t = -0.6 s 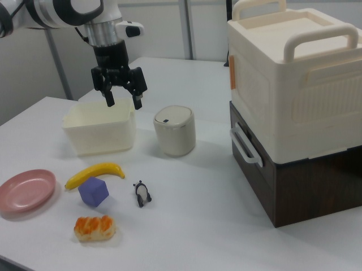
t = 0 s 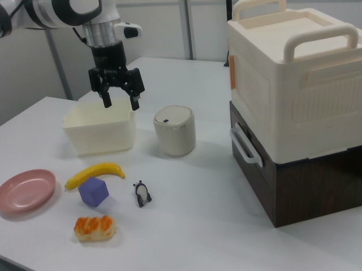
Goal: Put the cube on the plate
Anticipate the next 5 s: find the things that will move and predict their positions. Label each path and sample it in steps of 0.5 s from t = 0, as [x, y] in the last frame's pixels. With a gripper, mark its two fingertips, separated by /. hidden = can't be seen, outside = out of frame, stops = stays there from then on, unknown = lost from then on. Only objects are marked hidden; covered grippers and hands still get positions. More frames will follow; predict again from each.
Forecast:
purple cube: [93, 191] [93, 191] [93, 191] [93, 191] [93, 191] [93, 191] [93, 191] [92, 188] [90, 181] [69, 179] [33, 180]
gripper: [135, 109]/[110, 107] [130, 112]/[105, 110] [114, 112]/[88, 111] [113, 121]/[90, 117] [100, 152]/[78, 146] [91, 176]/[70, 170] [95, 185]/[77, 178] [102, 199]/[86, 191] [101, 194]/[90, 190] [72, 181]/[59, 180] [38, 184]/[23, 185]

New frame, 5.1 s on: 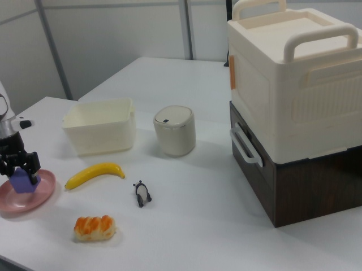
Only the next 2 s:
purple cube: [24, 180] [27, 184] [29, 186] stops
gripper: [35, 184]/[18, 185] [40, 175]/[17, 177] [68, 145]/[47, 144] [109, 122]/[88, 119] [132, 115]/[109, 111]

